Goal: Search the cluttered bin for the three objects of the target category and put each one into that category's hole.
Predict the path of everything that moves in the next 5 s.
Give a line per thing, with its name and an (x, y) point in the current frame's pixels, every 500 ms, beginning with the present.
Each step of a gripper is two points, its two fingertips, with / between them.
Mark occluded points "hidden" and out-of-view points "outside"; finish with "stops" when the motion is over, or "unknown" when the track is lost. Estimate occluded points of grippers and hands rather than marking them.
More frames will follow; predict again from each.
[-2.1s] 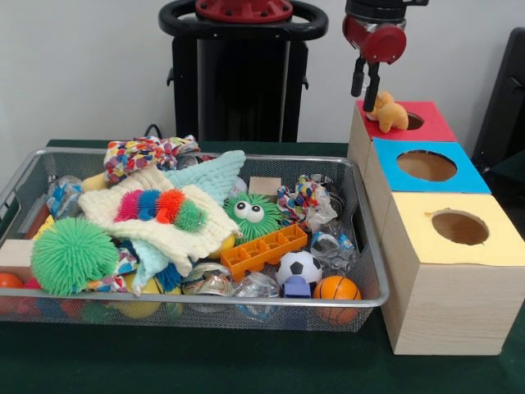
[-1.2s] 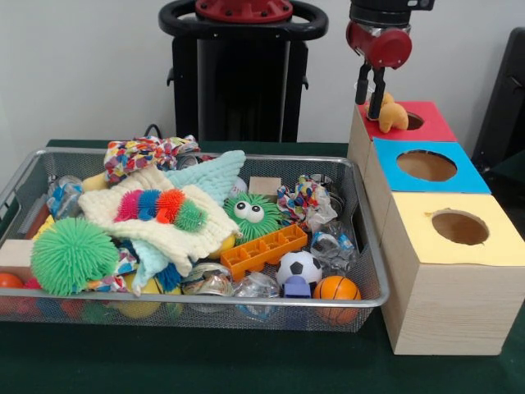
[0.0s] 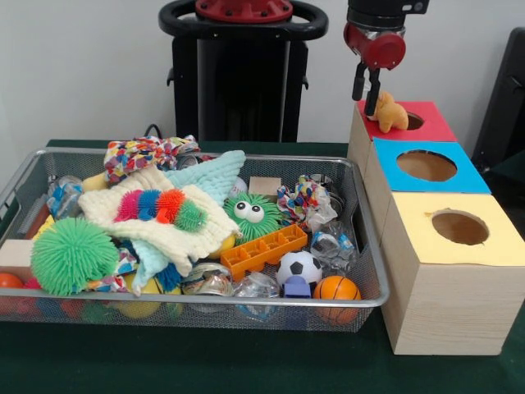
small tan plush animal: (388, 112) (388, 112) (388, 112) (388, 112) (389, 112) (390, 113) (390, 113) (391, 113) (393, 113) (396, 114) (399, 115)
gripper: (363, 108)/(352, 96) (365, 108)/(354, 96) (366, 108)/(355, 97) (373, 109)/(361, 98) (380, 108)/(367, 97) (381, 109)/(367, 99) (379, 113)/(366, 103) (382, 114)/(369, 104) (385, 114)/(371, 103) (390, 113)/(376, 103) (395, 112)/(381, 102)

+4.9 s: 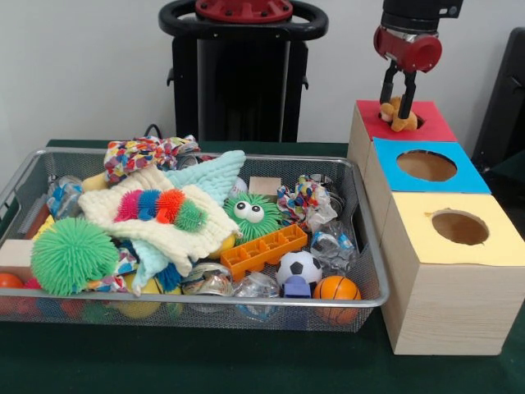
gripper: (395, 112)/(381, 102) (396, 112)/(382, 102) (396, 112)/(382, 102) (402, 111)/(387, 101) (402, 111)/(387, 101) (400, 111)/(386, 101) (400, 111)/(385, 101) (400, 111)/(386, 101) (405, 104)/(390, 95) (415, 88)/(400, 79) (412, 87)/(397, 78)

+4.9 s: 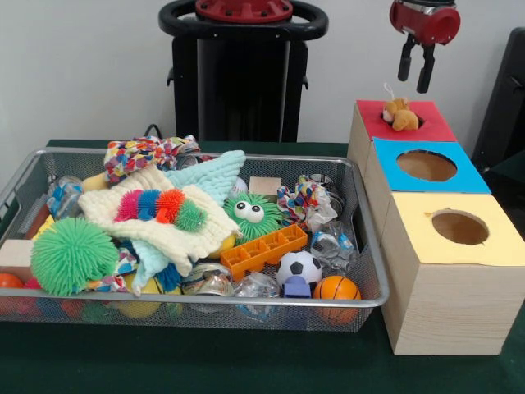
gripper: (413, 87)/(398, 77) (403, 88)/(393, 81) (392, 89)/(392, 89) (389, 93)/(389, 93) (385, 104)/(385, 104) (385, 107)/(385, 107) (383, 111)/(383, 111) (385, 113)/(385, 113) (387, 118)/(387, 118) (385, 127)/(385, 127) (386, 130)/(386, 130)

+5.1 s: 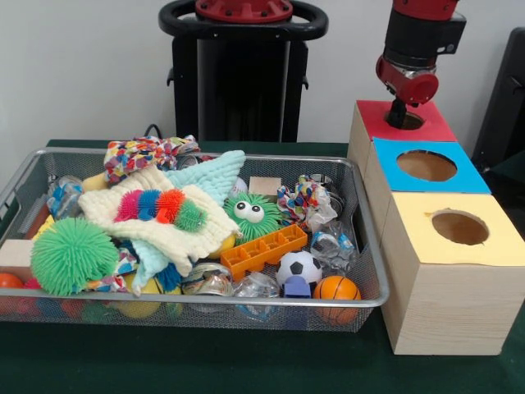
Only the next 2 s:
gripper: (388, 129)/(388, 129) (404, 112)/(404, 112) (414, 78)/(414, 78) (379, 68)/(379, 68) (252, 86)/(252, 86)

